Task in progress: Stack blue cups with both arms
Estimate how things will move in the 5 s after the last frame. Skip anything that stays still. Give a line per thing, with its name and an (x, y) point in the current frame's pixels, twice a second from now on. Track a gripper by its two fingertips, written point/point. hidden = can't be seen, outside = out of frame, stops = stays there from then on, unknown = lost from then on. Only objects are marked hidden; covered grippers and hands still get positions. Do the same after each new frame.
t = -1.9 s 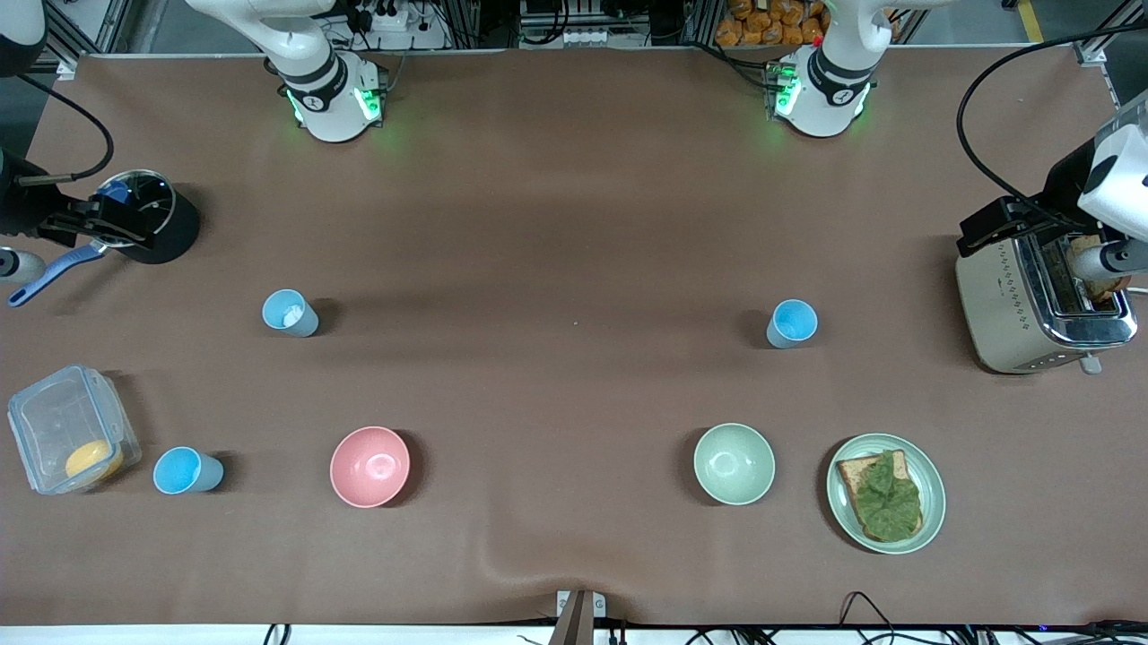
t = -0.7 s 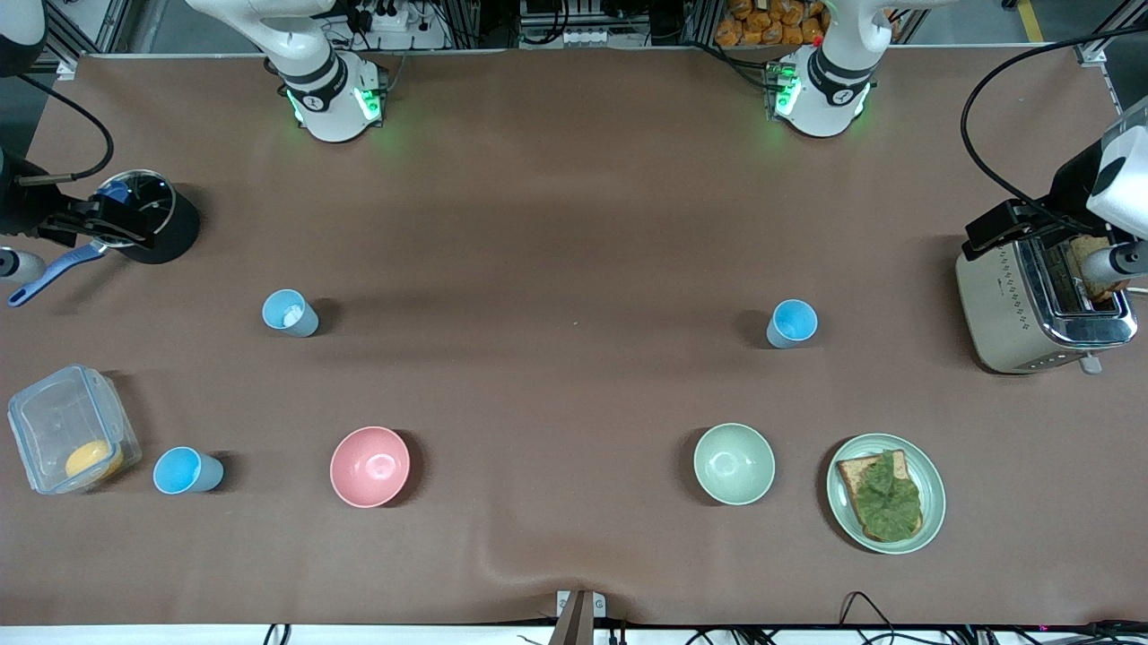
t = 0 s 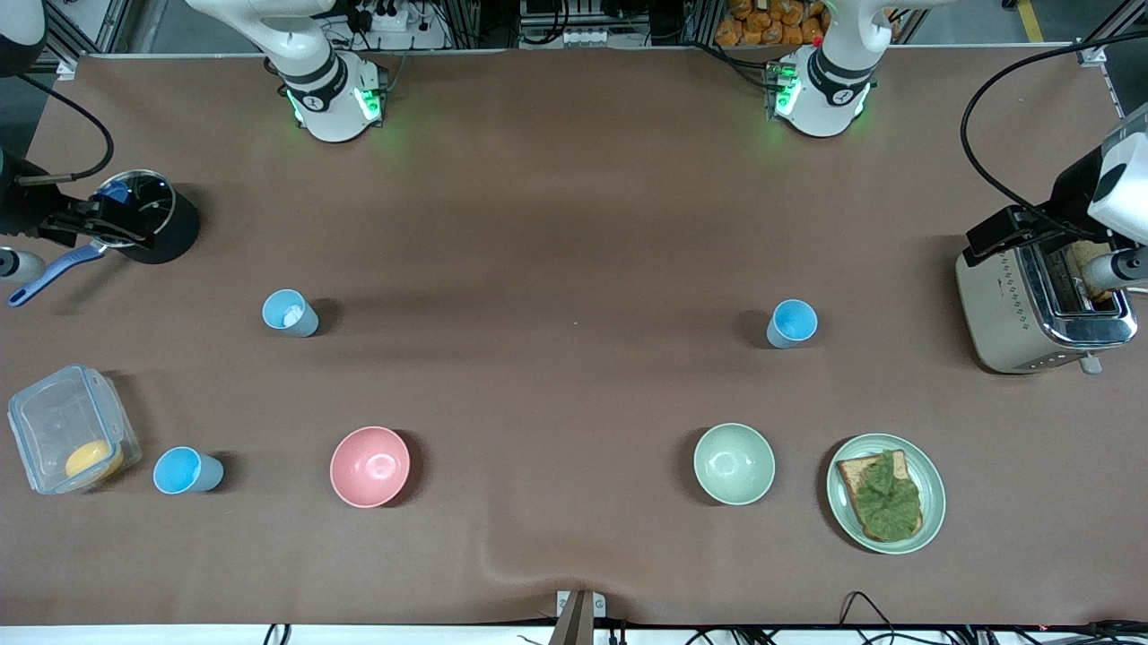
robot's right gripper: (77, 240)/(150, 242) (77, 240)/(150, 241) (77, 240)/(150, 241) (76, 239)/(148, 241) (75, 239)/(148, 241) (76, 239)/(148, 241) (76, 239)/(148, 241) (78, 241)/(150, 243) (79, 241)/(151, 241) (89, 249)/(160, 244) (168, 308)/(225, 304)

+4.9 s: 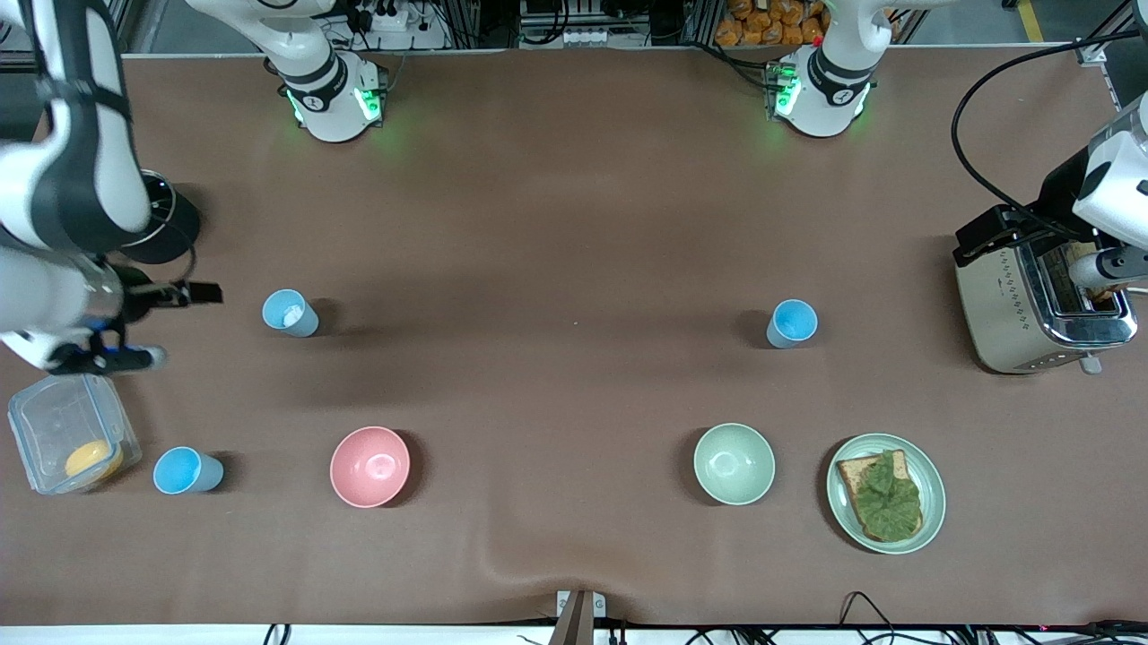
pale blue cup: (291, 314) (291, 314) (291, 314) (291, 314) (291, 314) (291, 314) (303, 315) (323, 318) (444, 319) (558, 304) (616, 290)
robot's right gripper: (156, 298)/(215, 294) (201, 313)/(252, 309) (219, 306)/(266, 300) (237, 305)/(281, 301) (245, 305)/(285, 302) (253, 304)/(281, 302) (273, 303)/(275, 303) (284, 310)/(284, 309) (431, 319)/(432, 318) (541, 304)/(542, 304) (610, 278)/(611, 278)

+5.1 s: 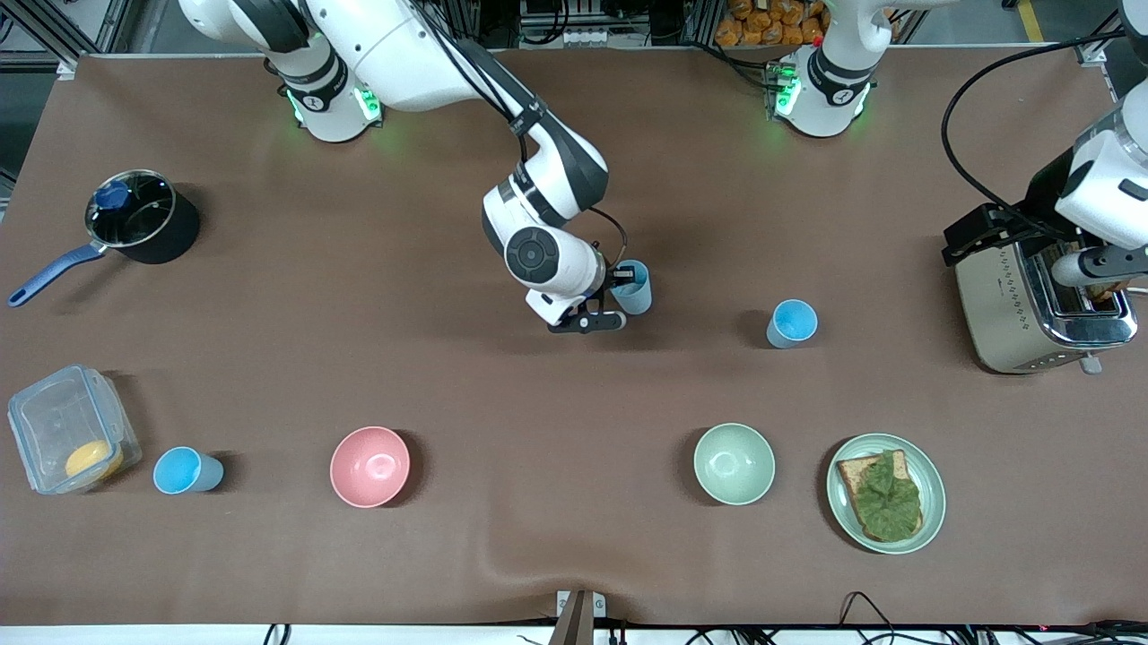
bright blue cup: (791, 324) (791, 324) (791, 324) (791, 324) (791, 324) (791, 324) (791, 324) (791, 324) (796, 326) (764, 316) (673, 292)
robot's left gripper: (949, 260)/(1020, 251) (937, 260)/(1008, 252) (917, 265)/(987, 260) (880, 283)/(945, 279) (795, 316)/(852, 318) (756, 321)/(805, 324) (746, 312)/(793, 313) (755, 313)/(779, 314) (782, 321)/(785, 321) (747, 307)/(749, 307) (636, 272)/(639, 273)
robot's right gripper: (612, 281)/(613, 281) (611, 281)/(615, 281) (599, 290)/(638, 286) (472, 305)/(523, 310) (329, 324)/(383, 335) (227, 334)/(284, 345) (132, 279)/(189, 289) (86, 250)/(149, 257) (61, 225)/(129, 231) (67, 226)/(138, 231) (69, 227)/(142, 230)

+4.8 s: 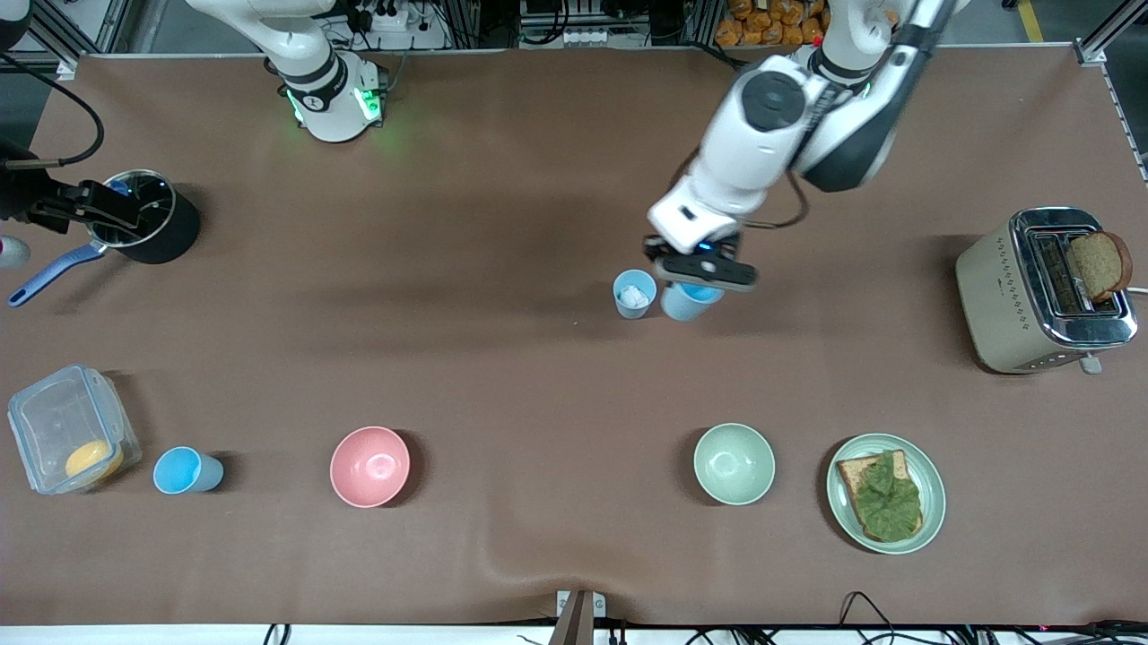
bright blue cup: (691, 296) (637, 284) stops
robot's left gripper: (667, 281)/(669, 281) (616, 269)/(618, 269) (621, 272)/(623, 272) (622, 273)/(624, 274) (614, 275)/(632, 276) (643, 302)/(696, 303) (817, 316)/(874, 303) (974, 270)/(1038, 252) (1025, 238)/(1091, 218) (995, 240)/(1063, 223) (983, 233)/(1051, 217)

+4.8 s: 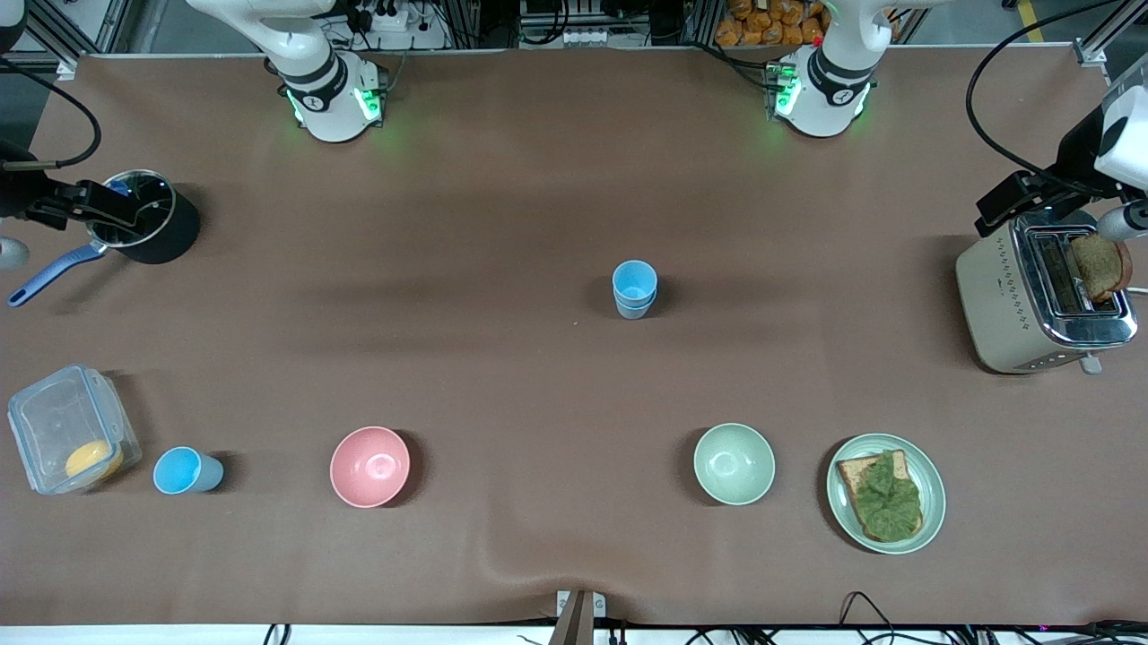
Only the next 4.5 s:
robot's left gripper: (983, 231)/(1051, 215) (976, 246)/(1042, 232) (968, 247)/(1035, 233) (963, 247)/(1030, 233) (980, 253)/(1045, 237) (978, 252)/(1043, 237) (976, 242)/(1044, 232) (965, 240)/(1035, 232) stops

